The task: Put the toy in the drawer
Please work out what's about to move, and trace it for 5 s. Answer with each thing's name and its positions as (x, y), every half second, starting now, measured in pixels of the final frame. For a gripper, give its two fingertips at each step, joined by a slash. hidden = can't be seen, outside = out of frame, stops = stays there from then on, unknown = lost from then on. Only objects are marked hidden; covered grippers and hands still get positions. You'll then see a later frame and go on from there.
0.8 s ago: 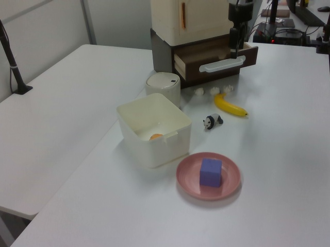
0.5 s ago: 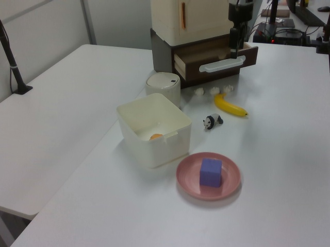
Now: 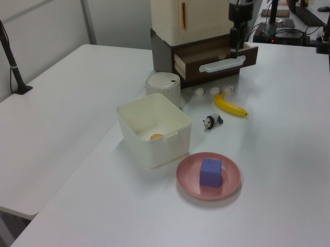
toy panda: (213, 121) (213, 121) (213, 121) (213, 121) (213, 121) (213, 121) (213, 121) (213, 121) (213, 121) (211, 116) (208, 99)
gripper: (240, 48)/(233, 58) (241, 49)/(235, 58) (241, 49)/(236, 58) (235, 48)/(244, 57) (230, 54)/(246, 60) (218, 71)/(234, 79) (210, 99)/(225, 108) (209, 114)/(220, 122) (205, 117)/(214, 126) (207, 118)/(212, 123) (202, 100)/(207, 105)

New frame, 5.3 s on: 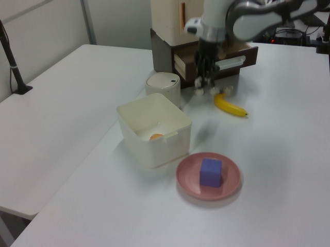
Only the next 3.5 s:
toy panda: (205, 81) (203, 52) (210, 43) (211, 55) (210, 57) stops
gripper: (199, 79)/(204, 85) (199, 49)/(202, 55) (208, 39)/(210, 45) (207, 46)/(210, 55) (208, 27)/(210, 41) (229, 37)/(227, 46) (238, 50)/(233, 58) (234, 47)/(229, 55)

